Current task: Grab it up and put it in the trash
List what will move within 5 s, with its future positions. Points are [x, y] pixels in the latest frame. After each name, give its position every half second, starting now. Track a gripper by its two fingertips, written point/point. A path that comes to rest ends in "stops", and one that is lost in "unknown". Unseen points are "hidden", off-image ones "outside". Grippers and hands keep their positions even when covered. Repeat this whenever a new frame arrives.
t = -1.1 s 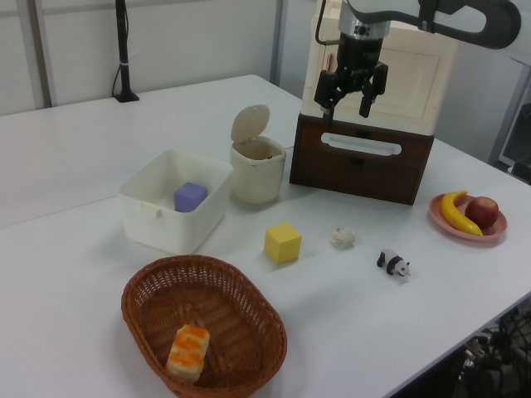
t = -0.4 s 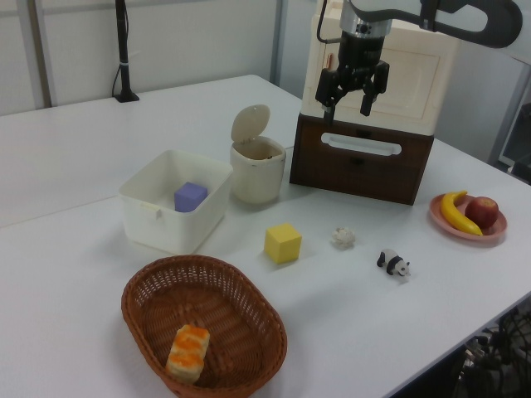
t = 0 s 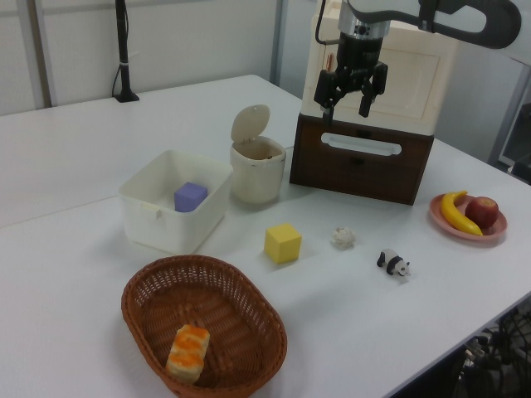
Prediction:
crumpled white paper ball: [344, 238] [344, 238] [344, 238] [344, 238] [344, 238] [344, 238] [344, 238] [340, 223] [332, 197] [302, 149] [282, 135]
gripper: [362, 116]/[328, 123] [358, 122]/[324, 130] [357, 127]/[323, 135] [357, 134]/[323, 141] [371, 183]/[337, 190] [367, 212]/[335, 218] [362, 224]/[331, 232] [357, 234]/[342, 239] [338, 199]/[331, 201] [305, 146]/[300, 147] [285, 134]/[281, 135]

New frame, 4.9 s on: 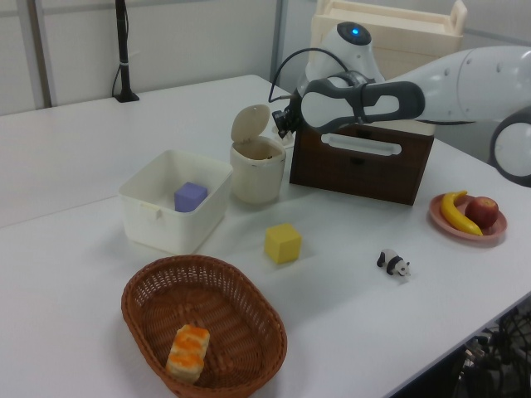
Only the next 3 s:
crumpled white paper ball: [283, 135] [271, 134] hidden hidden hidden hidden hidden
gripper: [287, 135]/[283, 136] [273, 131]/[269, 132] [279, 129]/[258, 134] [287, 119]/[258, 126] [322, 125]/[290, 133] [345, 134]/[311, 144] [366, 131]/[332, 141]

